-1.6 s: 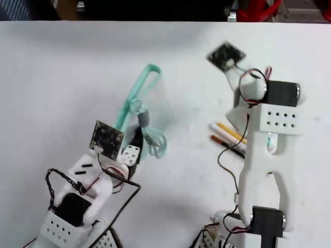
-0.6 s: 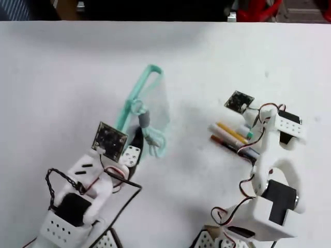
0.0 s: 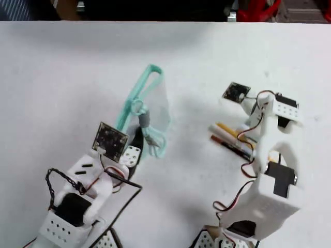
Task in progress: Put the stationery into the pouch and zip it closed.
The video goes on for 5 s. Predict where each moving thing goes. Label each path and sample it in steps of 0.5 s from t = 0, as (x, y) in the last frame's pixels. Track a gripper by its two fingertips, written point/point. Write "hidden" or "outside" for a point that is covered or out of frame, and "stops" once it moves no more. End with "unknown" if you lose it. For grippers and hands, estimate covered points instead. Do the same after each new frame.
green and white glue stick: (253, 136) (253, 136) (246, 127) (224, 103) (202, 81) (183, 70) (164, 59) (146, 55) (149, 58) (156, 64) (160, 67)
right gripper: (250, 141)/(260, 130) (249, 140)/(258, 130) (241, 130)/(251, 122) (216, 103)/(232, 96) (192, 79)/(212, 73) (173, 70)/(192, 64) (154, 61)/(172, 54) (136, 56)/(154, 49) (140, 59)/(155, 52) (147, 65)/(163, 58) (151, 68)/(167, 62)

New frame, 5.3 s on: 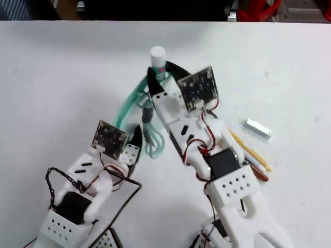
small pale blue case: (258, 128) (258, 128) hidden (258, 128) hidden hidden hidden (153, 65) (153, 65) hidden hidden
left gripper: (122, 123)/(139, 125) (122, 123)/(139, 125) (120, 122)/(138, 124) (126, 124)/(146, 127) (126, 124)/(146, 127) (126, 124)/(146, 127) (127, 124)/(148, 128) (130, 123)/(152, 129) (129, 124)/(151, 129) (132, 122)/(152, 129) (126, 122)/(145, 126)
right gripper: (150, 67)/(167, 62) (153, 70)/(172, 60) (228, 82)/(249, 76) (251, 135)/(268, 121) (251, 135)/(263, 122) (247, 118)/(254, 109) (204, 58)/(217, 53) (141, 60)/(157, 54) (144, 61)/(158, 58) (156, 71)/(181, 63) (209, 83)/(233, 76)

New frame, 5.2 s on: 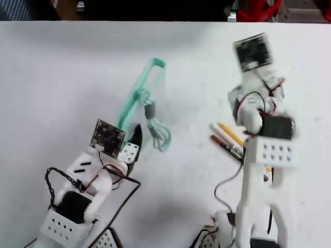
yellow pen: (244, 147) (244, 147) (244, 146) (247, 144) (260, 101) (200, 55) (166, 40) (155, 51) (153, 59) hidden hidden
right gripper: (234, 97)/(256, 89) (229, 142)/(244, 131) (231, 143)/(240, 134) (233, 138)/(240, 131) (249, 93)/(256, 88) (195, 42)/(207, 39) (163, 22)/(176, 20) (153, 32)/(163, 31) (153, 49)/(165, 49) (169, 70)/(195, 65) (220, 109)/(241, 100)

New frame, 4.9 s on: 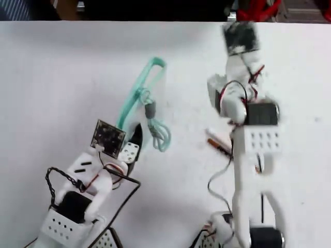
white pen: (235, 151) (235, 151) (240, 148) hidden hidden hidden (149, 64) hidden hidden hidden hidden
right gripper: (217, 88)/(241, 81) (220, 139)/(233, 130) (224, 138)/(232, 132) (232, 75)/(241, 71) (204, 55)/(214, 52) (167, 49)/(178, 47) (141, 46)/(153, 45) (152, 54)/(181, 50) (204, 72)/(233, 67) (218, 122)/(235, 116) (221, 151)/(229, 145)

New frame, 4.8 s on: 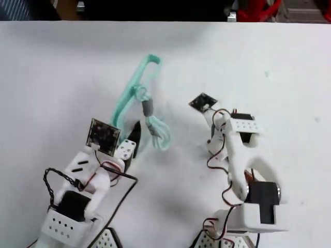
red and black pen: (235, 165) (230, 132) (184, 38) (150, 48) (157, 50) (154, 52) hidden hidden hidden hidden hidden
left gripper: (119, 119)/(139, 120) (121, 120)/(141, 122) (127, 121)/(147, 126) (126, 122)/(147, 126) (125, 122)/(147, 126) (126, 121)/(147, 126) (123, 121)/(144, 124) (121, 121)/(142, 122) (121, 121)/(143, 123) (121, 121)/(143, 123) (121, 116)/(143, 121)
right gripper: (219, 157)/(228, 150) (216, 121)/(223, 117) (178, 25)/(191, 23) (144, 25)/(156, 24) (152, 28)/(162, 26) (149, 36)/(160, 33) (148, 64)/(163, 56) (147, 92)/(165, 79) (135, 107)/(157, 92) (139, 101)/(157, 92) (146, 103)/(158, 94)

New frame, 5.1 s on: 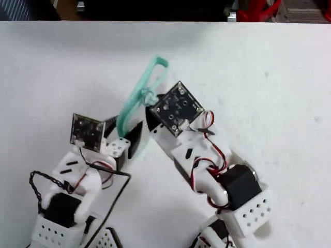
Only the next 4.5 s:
clear pouch with teal zipper: (145, 106) (147, 107) (149, 106) (150, 104) (151, 105) (149, 105) (146, 104) (157, 106) (188, 109) (178, 125)
green and white glue stick: hidden hidden hidden hidden hidden hidden hidden hidden (159, 120) (140, 129)
small pale blue case: hidden hidden hidden hidden hidden hidden hidden hidden (171, 97) (155, 108)
yellow pen: hidden hidden hidden hidden hidden hidden hidden hidden (184, 114) (169, 127)
white pen: hidden hidden hidden hidden hidden hidden hidden hidden (190, 90) (173, 109)
red and black pen: hidden hidden hidden hidden hidden hidden hidden hidden (190, 98) (174, 115)
left gripper: (121, 115)/(143, 120) (125, 115)/(142, 117) (128, 116)/(141, 116) (128, 116)/(141, 116) (128, 117)/(141, 117) (127, 118)/(140, 118) (127, 117)/(139, 117) (119, 116)/(134, 117) (97, 114)/(122, 117) (94, 113)/(121, 116)
right gripper: (147, 104)/(158, 95) (145, 89)/(155, 80) (154, 68)/(163, 61) (173, 52)/(180, 45) (165, 66)/(189, 61) (141, 83)/(180, 80) (130, 78)/(161, 76) (159, 78)/(175, 76) (213, 78)/(222, 76) (214, 99)/(222, 98)

